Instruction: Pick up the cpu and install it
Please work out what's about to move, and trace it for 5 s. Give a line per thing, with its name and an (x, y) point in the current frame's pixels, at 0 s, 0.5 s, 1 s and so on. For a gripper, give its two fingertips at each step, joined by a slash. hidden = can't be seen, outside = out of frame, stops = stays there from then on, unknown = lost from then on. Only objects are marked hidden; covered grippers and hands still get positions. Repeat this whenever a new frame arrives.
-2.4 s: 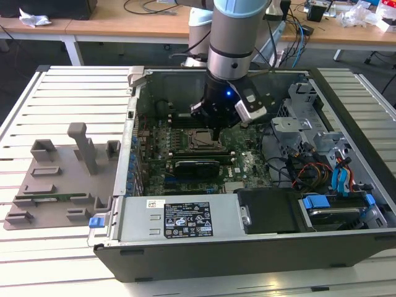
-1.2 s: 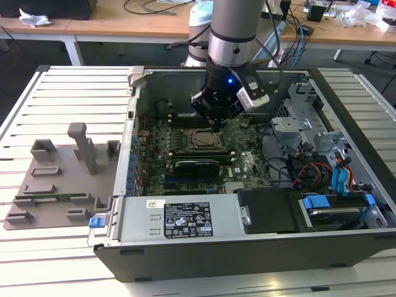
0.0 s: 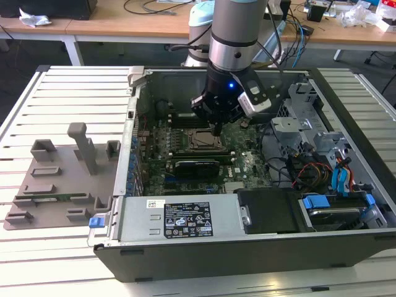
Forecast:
gripper: (216, 141)/(215, 141) (216, 145)/(216, 145) (216, 146)/(216, 146) (215, 141)/(215, 141) (215, 143)/(215, 143) (215, 144)/(215, 145) (215, 146)/(214, 146) (214, 149)/(214, 149) (214, 150)/(214, 150) (210, 153)/(210, 153) (207, 155)/(207, 155)

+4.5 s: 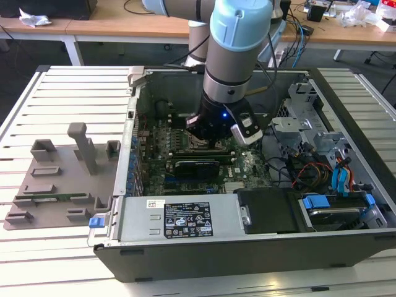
gripper: (210, 153)/(210, 153) (207, 155)/(207, 155) (207, 156)/(207, 156) (203, 156)/(203, 156) (194, 156)/(194, 156) (187, 155)/(187, 155) (186, 154)/(186, 154) (186, 154)/(186, 154) (187, 151)/(187, 151) (190, 149)/(190, 149) (192, 146)/(192, 146)

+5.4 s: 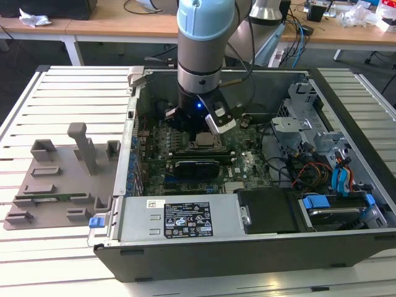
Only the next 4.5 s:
gripper: (192, 145)/(192, 145) (193, 144)/(193, 144) (195, 141)/(195, 141) (198, 140)/(198, 140) (200, 139)/(200, 139) (202, 137)/(202, 137) (204, 132)/(203, 132) (204, 127)/(204, 127) stops

